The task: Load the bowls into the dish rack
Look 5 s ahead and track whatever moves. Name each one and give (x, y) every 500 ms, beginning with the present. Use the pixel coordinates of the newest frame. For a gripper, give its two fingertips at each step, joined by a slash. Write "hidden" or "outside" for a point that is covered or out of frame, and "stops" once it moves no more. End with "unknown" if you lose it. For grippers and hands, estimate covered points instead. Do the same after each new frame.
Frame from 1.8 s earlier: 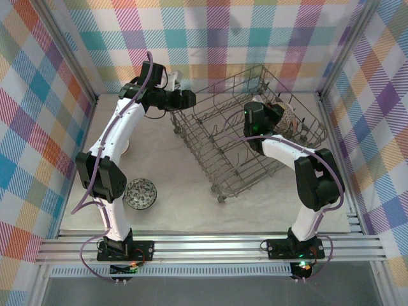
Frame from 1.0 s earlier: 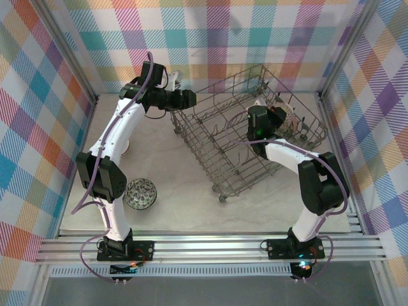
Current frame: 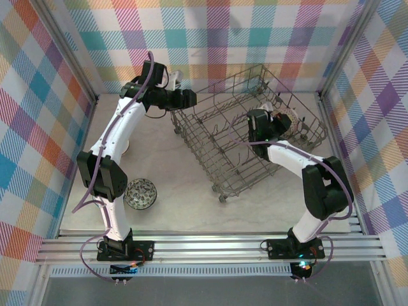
robot's left gripper: (185, 105)/(197, 103) (185, 105)/(197, 103) (186, 105)/(198, 103) (186, 105)/(198, 103) (186, 105)/(198, 103) (181, 105)/(196, 102) (152, 122)/(171, 116) (134, 183)/(151, 175) (140, 181)/(151, 171) (146, 184)/(151, 178) (149, 183)/(151, 182)
robot's right gripper: (290, 119)/(290, 119) (289, 118)/(290, 117) (282, 122)/(286, 118) (279, 126)/(283, 121) (273, 123)/(285, 112) (267, 114)/(287, 103) (257, 120)/(281, 112) (248, 125)/(272, 119) (242, 127)/(265, 121) stops

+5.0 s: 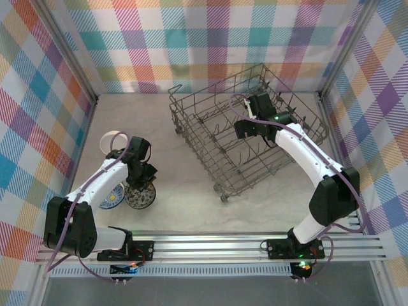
black floral bowl with pink outside: (140, 194) (137, 174) (135, 157) hidden (187, 96) (192, 94) (194, 92) (197, 93) (206, 94) (237, 96) hidden
robot's left gripper: (149, 183)/(151, 182) (148, 179)/(149, 178) (145, 133)/(146, 133) (182, 89)/(183, 88) (194, 81)/(195, 80) (201, 79)/(201, 79) (204, 76)/(204, 75) (207, 78)/(208, 76) (209, 84)/(217, 74) (204, 78)/(219, 65) (175, 94)/(190, 85)
robot's right gripper: (242, 129)/(265, 122) (240, 128)/(263, 121) (232, 116)/(254, 110) (215, 112)/(234, 102) (202, 110)/(216, 102) (201, 99)/(212, 96) (207, 92)/(214, 92) (212, 92)/(214, 91) (221, 97)/(222, 97) (251, 100)/(252, 100) (272, 102)/(273, 102)

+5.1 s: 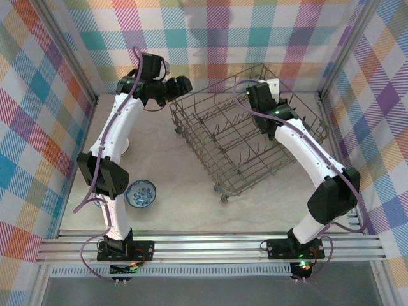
black floral bowl with pink outside: hidden hidden (280, 117) (280, 120) (281, 121) (281, 122) (278, 125) (275, 127) (272, 128) stops
robot's left gripper: (175, 97)/(190, 89) (178, 113)/(193, 107) (179, 111)/(193, 106) (179, 111)/(193, 106) (179, 114)/(193, 109) stops
robot's right gripper: (277, 105)/(278, 105) (290, 115)/(291, 115) (289, 121)/(289, 120) (287, 120)/(288, 120) (289, 120)/(290, 120) (290, 122)/(291, 122) (283, 124)/(283, 124) (278, 124)/(279, 124) (276, 124)/(276, 123) (270, 128)/(274, 127) (267, 128)/(273, 126)

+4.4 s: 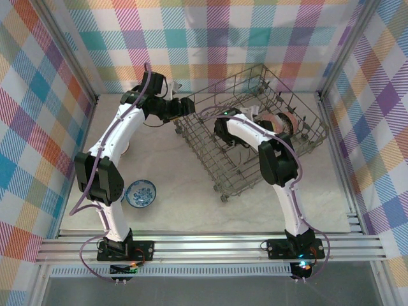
blue floral bowl: (141, 194) (141, 194) (141, 194) (141, 194) (141, 194) (141, 194) (141, 194) (141, 194) (141, 194) (141, 190) (142, 179)
robot's left gripper: (180, 116)/(193, 111) (180, 116)/(193, 110) (180, 115)/(194, 110) (179, 114)/(194, 109) (148, 119)/(167, 111) (132, 161)/(150, 151) (138, 173)/(156, 162) (142, 180)/(158, 170) (148, 184)/(158, 178) (151, 187)/(156, 184) (153, 181)/(154, 180)
robot's right gripper: (271, 127)/(274, 126) (268, 129)/(273, 128) (265, 126)/(275, 123) (250, 116)/(267, 110) (231, 110)/(251, 101) (234, 115)/(254, 109) (229, 118)/(248, 113) (228, 121)/(247, 116) stops

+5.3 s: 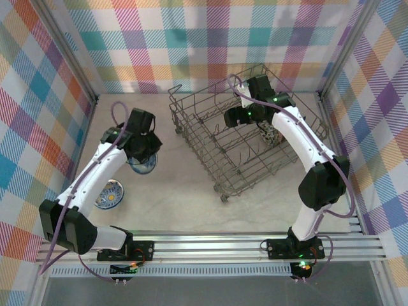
blue floral bowl: (143, 161) (165, 131) (179, 113) (182, 112) (187, 110) (192, 110) (197, 110) (212, 108) (245, 110) hidden hidden
robot's left gripper: (154, 149)/(155, 149) (173, 102)/(174, 101) (190, 94)/(191, 93) (196, 92)/(196, 92) (198, 92)/(198, 91) (201, 90)/(201, 89) (199, 95)/(206, 86) (197, 97)/(212, 82) (165, 96)/(182, 81) (168, 113)/(182, 105) (172, 116)/(186, 109)
robot's right gripper: (229, 120)/(247, 115) (218, 108)/(235, 101) (192, 120)/(204, 112) (197, 110)/(208, 105) (200, 104)/(208, 102) (205, 100)/(208, 100) (211, 103)/(212, 103) (226, 103)/(227, 103) (265, 110)/(267, 110) (283, 113)/(285, 113) (282, 122)/(283, 121)

